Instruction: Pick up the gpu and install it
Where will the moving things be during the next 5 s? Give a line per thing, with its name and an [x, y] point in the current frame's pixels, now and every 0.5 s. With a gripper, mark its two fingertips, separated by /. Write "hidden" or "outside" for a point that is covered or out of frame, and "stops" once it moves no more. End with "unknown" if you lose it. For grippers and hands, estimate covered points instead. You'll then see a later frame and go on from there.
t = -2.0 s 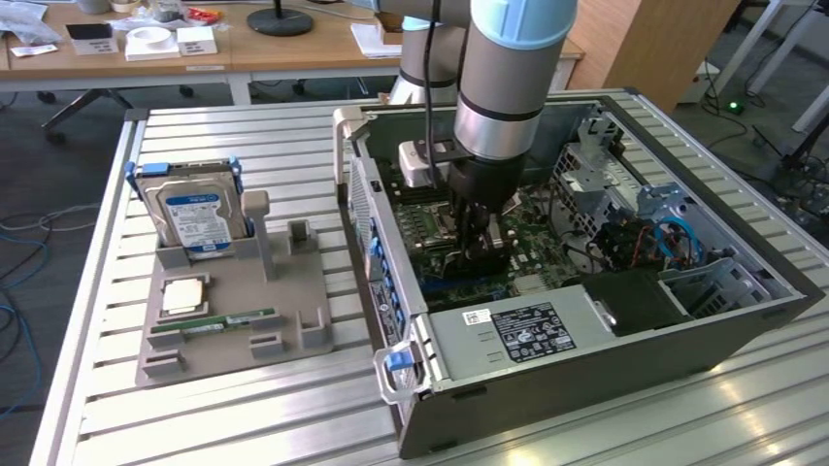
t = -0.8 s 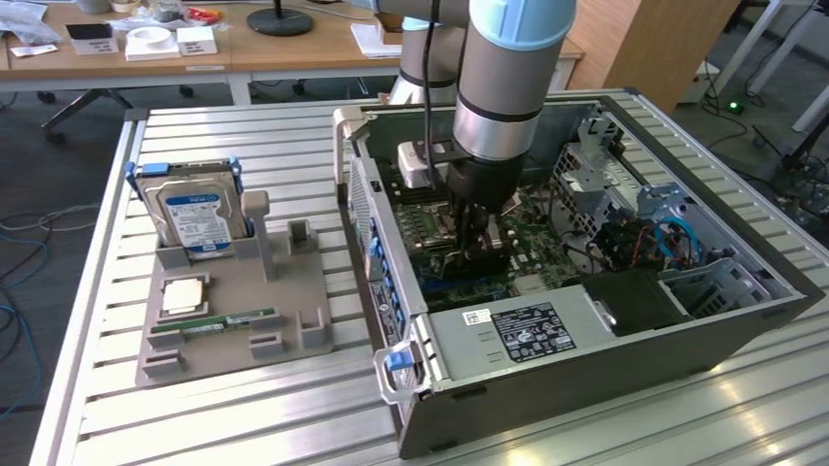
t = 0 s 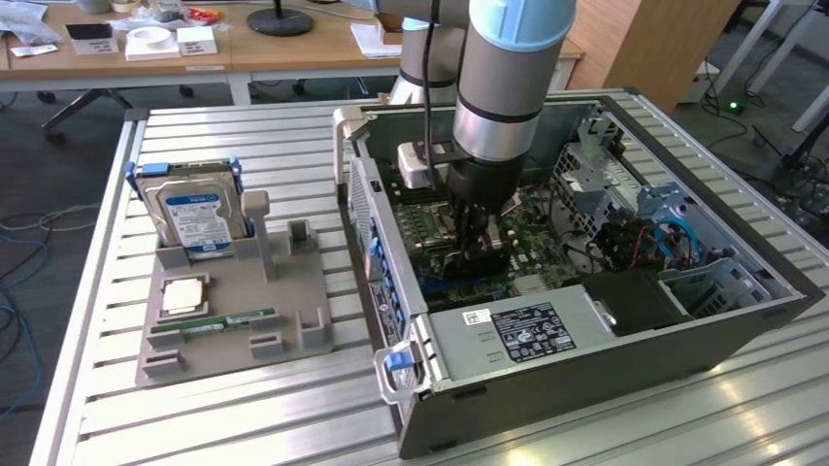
gripper: [458, 253]/[461, 262] [458, 253]/[461, 263] [457, 254]/[461, 263] [457, 254]/[461, 263] [457, 254]/[461, 263] [457, 254]/[461, 263] [456, 249]/[463, 268] [455, 247]/[464, 269] [456, 244]/[465, 266] [458, 239]/[466, 260] [460, 231]/[469, 253]

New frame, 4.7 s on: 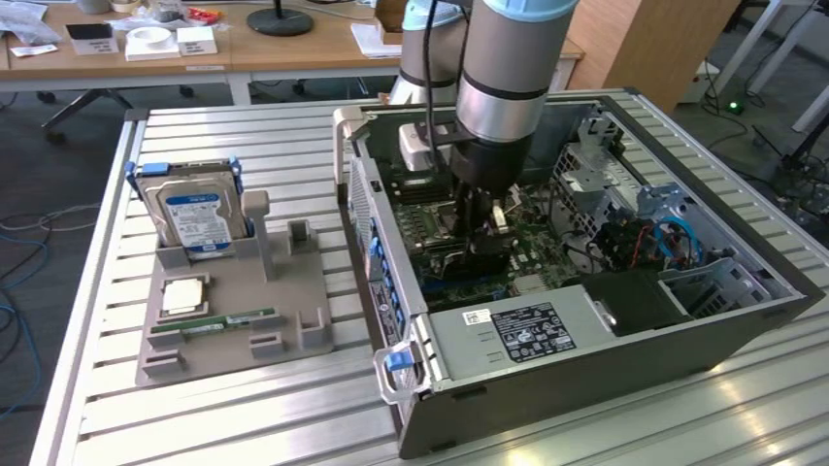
gripper: [458, 236]/[467, 258] [461, 228]/[470, 249] [463, 218]/[473, 240] [466, 208]/[476, 230] [469, 199]/[479, 221] [469, 198]/[479, 220] [469, 198]/[479, 220] [469, 198]/[479, 220] [472, 206]/[476, 214] stops

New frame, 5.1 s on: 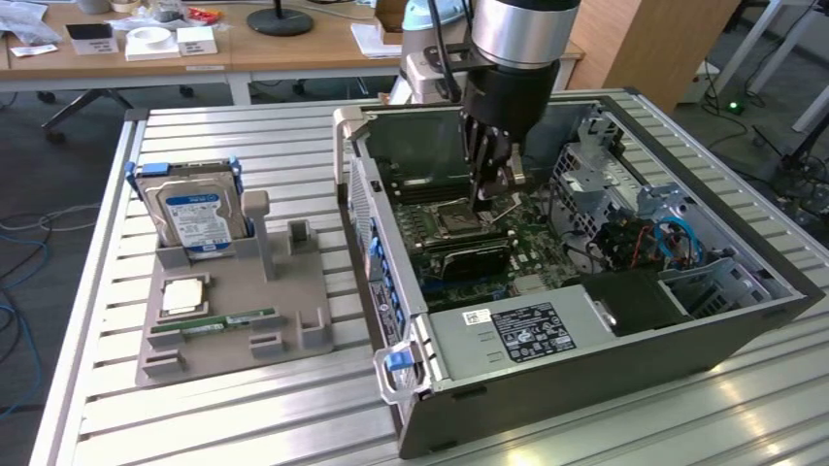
gripper: [474, 209]/[474, 210] [473, 213]/[473, 214] [471, 219]/[471, 219] [470, 224]/[470, 224] [468, 229]/[468, 229] [467, 234]/[467, 234] [467, 236]/[467, 236] [466, 234]/[466, 235] [464, 235]/[464, 235] [463, 239]/[463, 240] [462, 241]/[462, 242]

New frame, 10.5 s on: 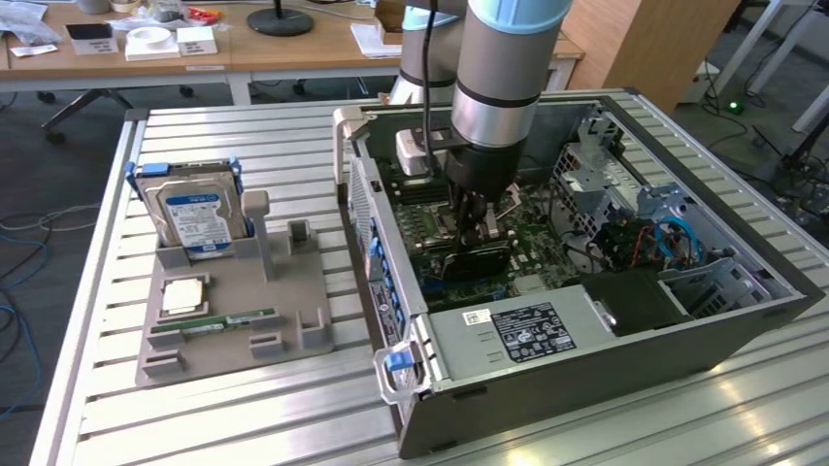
gripper: [458, 249]/[458, 249] [458, 249]/[458, 249] [459, 245]/[459, 246] [461, 241]/[461, 241] [463, 235]/[463, 235] [466, 227]/[466, 228] [468, 220]/[468, 221] [470, 214]/[471, 214] stops

